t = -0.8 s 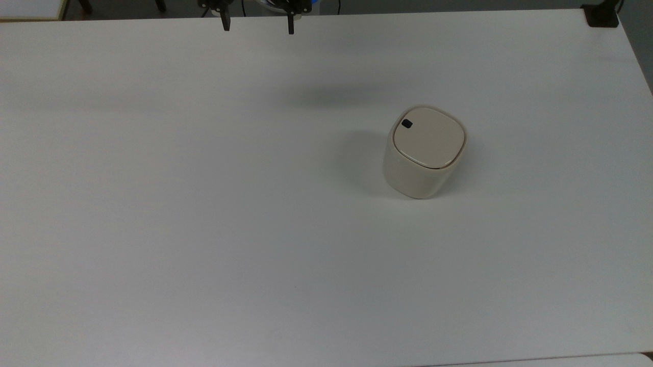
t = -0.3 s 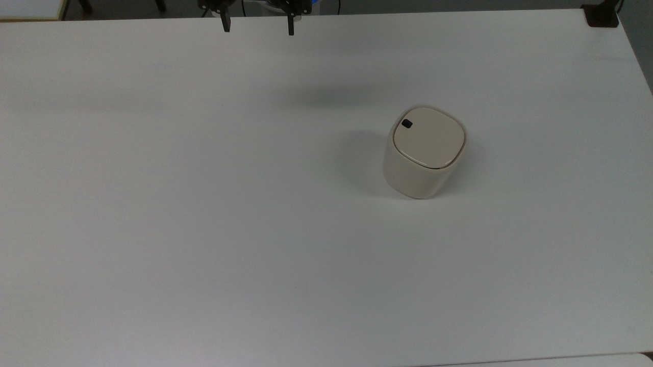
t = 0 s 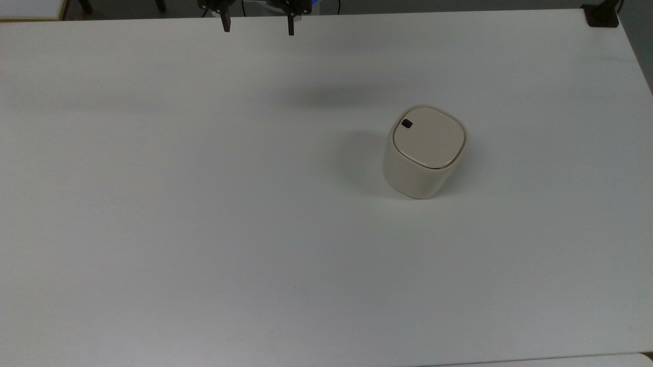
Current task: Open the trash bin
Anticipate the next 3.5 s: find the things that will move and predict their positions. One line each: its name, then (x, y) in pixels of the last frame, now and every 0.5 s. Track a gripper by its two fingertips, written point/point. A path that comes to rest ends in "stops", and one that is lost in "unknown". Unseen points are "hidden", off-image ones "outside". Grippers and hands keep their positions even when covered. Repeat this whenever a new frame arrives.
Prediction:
gripper: (231, 28)/(289, 31) (242, 33)/(280, 35) (296, 56)/(296, 56) (377, 81)/(377, 81) (413, 117)/(413, 117) (420, 127)/(420, 127) (407, 108)/(408, 108) (295, 52)/(326, 45)

